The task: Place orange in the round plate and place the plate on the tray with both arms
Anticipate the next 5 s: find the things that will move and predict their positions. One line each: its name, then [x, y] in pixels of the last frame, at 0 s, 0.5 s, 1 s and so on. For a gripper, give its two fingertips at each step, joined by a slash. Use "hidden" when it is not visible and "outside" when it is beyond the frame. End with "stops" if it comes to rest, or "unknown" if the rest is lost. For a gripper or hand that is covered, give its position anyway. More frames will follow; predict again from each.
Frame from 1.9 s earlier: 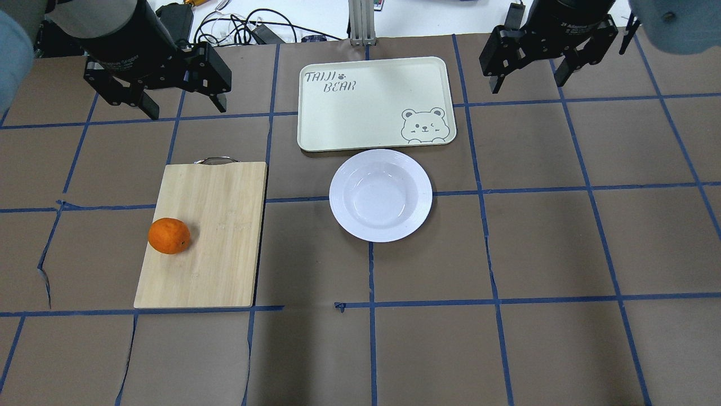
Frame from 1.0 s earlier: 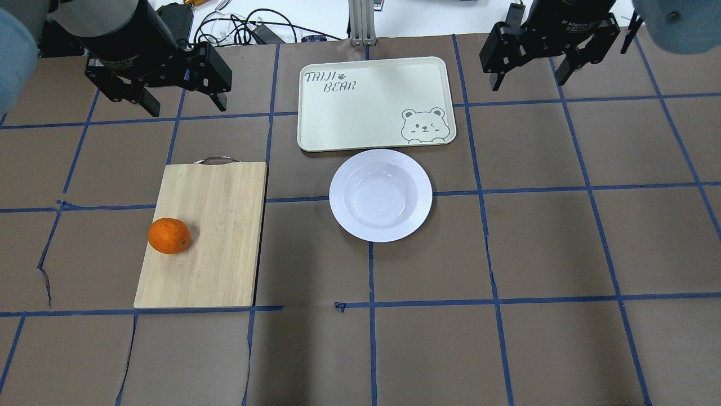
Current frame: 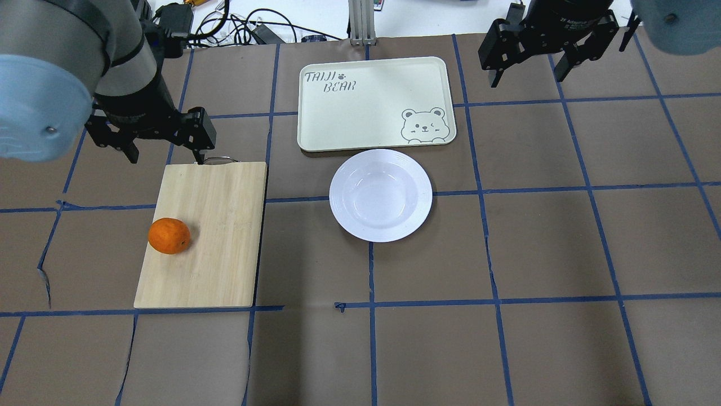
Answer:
orange: [169, 236] [169, 236] [169, 236] [169, 236] [168, 235] [169, 231] [194, 213] [250, 197] [322, 196] [361, 198] [376, 198]
robot's left gripper: [138, 159]/[199, 160] [130, 210]/[185, 212] [146, 210]/[192, 220] [149, 216]/[190, 228] [149, 231]/[187, 244] [154, 231]/[185, 242] [175, 208]/[207, 216] [234, 194]/[268, 193] [304, 198]/[335, 191] [353, 201]/[382, 189] [366, 202]/[395, 189]

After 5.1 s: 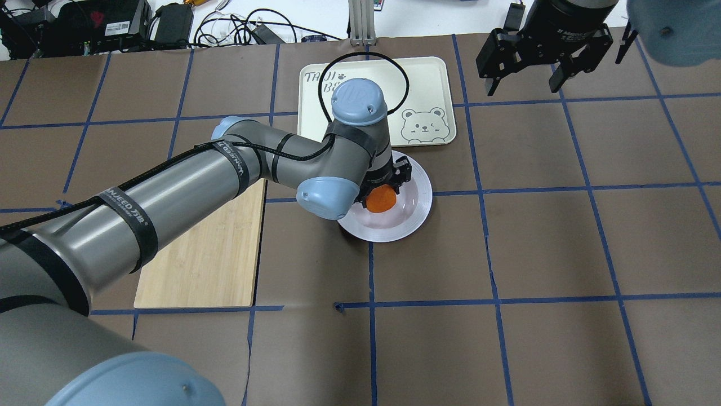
orange: [381, 198] [381, 197] [381, 196] [381, 196] [381, 196] [381, 196] [380, 196] [380, 195] [380, 195] [380, 189] [379, 169]
white round plate: [381, 195] [381, 195] [381, 195] [381, 195] [381, 195] [381, 195] [381, 195] [381, 195] [380, 194] [381, 189] [382, 171]
robot's left gripper: [365, 202]/[395, 190] [360, 199]/[398, 185] [344, 184]/[385, 170] [317, 173]/[365, 160] [293, 152]/[351, 141] [256, 141]/[313, 136] [190, 130]/[244, 126] [162, 120]/[219, 117] [157, 116]/[214, 113] stops
robot's right gripper: [490, 91]/[549, 88] [494, 91]/[551, 91] [485, 116]/[539, 117] [449, 156]/[493, 163] [423, 183]/[460, 195] [410, 194]/[445, 207] [400, 202]/[430, 213] [402, 206]/[426, 215] [409, 206]/[417, 210] [410, 197]/[414, 199] [410, 176]/[412, 178]

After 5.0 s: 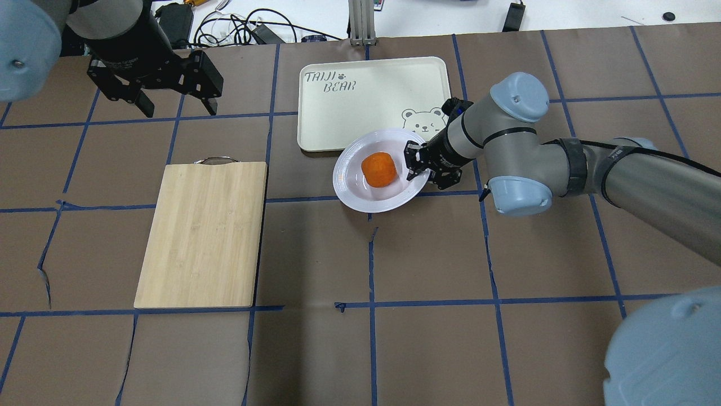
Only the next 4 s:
orange: [379, 169] [375, 133] [369, 92] [367, 81] [365, 90] [369, 95] [372, 100] stops
white round plate: [382, 170] [378, 133] [373, 92] [369, 82] [367, 92] stops
robot's left gripper: [154, 113]/[212, 110] [155, 113]/[213, 110] [155, 113]/[212, 110] [158, 112]/[216, 110] [160, 107]/[218, 105] [167, 83]/[226, 82] [166, 80]/[225, 79] [166, 91]/[225, 89] [165, 101]/[224, 100]
robot's right gripper: [410, 176]/[412, 177] [407, 142]/[409, 143] [399, 100]/[401, 101] [397, 91]/[398, 92] [402, 89]/[420, 104] [448, 73]/[480, 88] [485, 73]/[535, 75] [487, 74]/[549, 67] [478, 90]/[538, 84]

